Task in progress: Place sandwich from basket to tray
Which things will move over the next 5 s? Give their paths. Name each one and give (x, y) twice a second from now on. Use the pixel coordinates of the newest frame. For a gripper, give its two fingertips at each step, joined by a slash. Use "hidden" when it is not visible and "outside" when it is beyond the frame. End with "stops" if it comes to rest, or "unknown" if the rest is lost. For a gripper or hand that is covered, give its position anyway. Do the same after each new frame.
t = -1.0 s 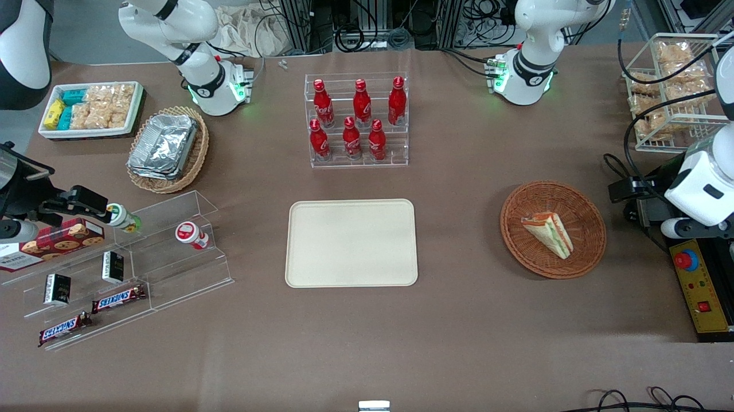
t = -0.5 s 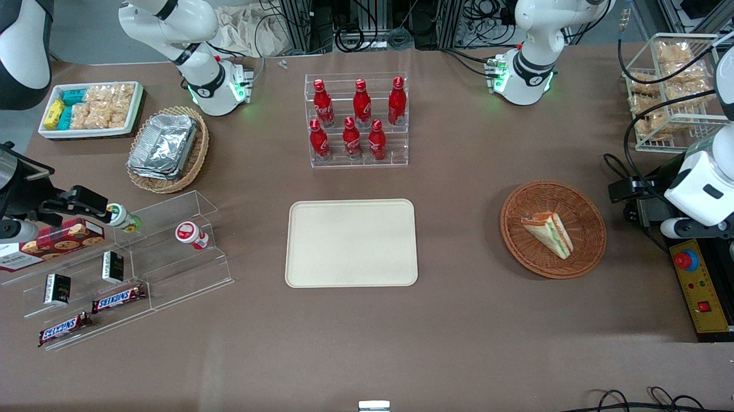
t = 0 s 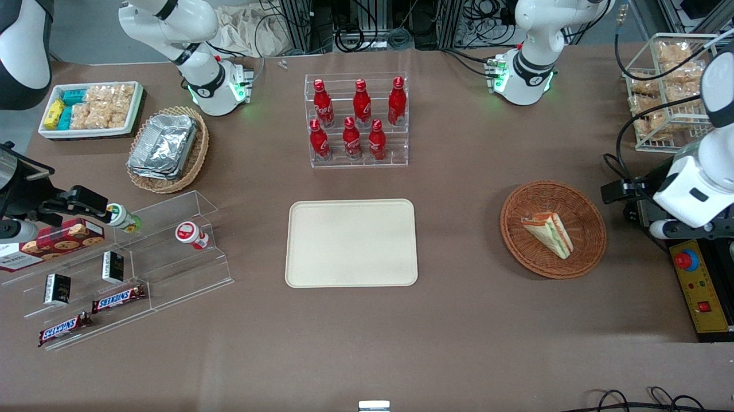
wrapped triangular sandwich: (549, 233) (549, 233) (549, 233) (549, 233) (549, 233) (549, 233) (535, 229) (518, 223) (487, 221) (420, 228) (401, 238)
gripper: (606, 201)/(653, 198) (585, 199)/(625, 192) (556, 215)/(588, 202) (544, 226)/(571, 208) (537, 227)/(562, 209) (539, 231)/(559, 215) (545, 227)/(553, 221) (540, 211)/(547, 207) (477, 195)/(483, 193) (407, 208)/(413, 207) (396, 225)/(401, 225)

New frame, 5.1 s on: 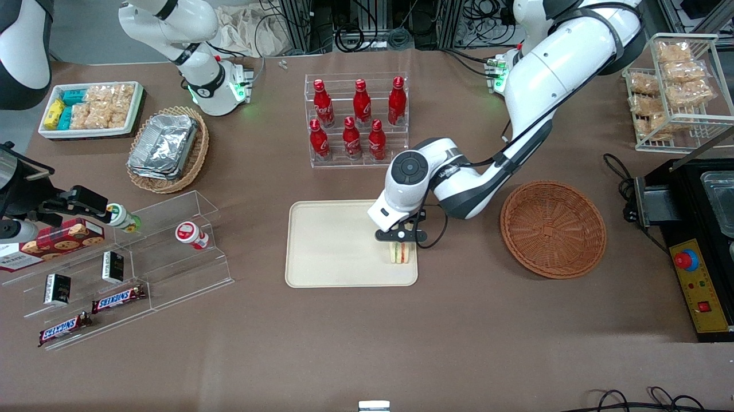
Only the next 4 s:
gripper: (395, 225)/(400, 226) (387, 228)/(403, 227) (410, 235)/(443, 229) (455, 231)/(490, 221) (513, 221)/(552, 210) (571, 211)/(614, 202) (599, 212)/(641, 202) (606, 214)/(649, 205) (608, 215)/(650, 205)

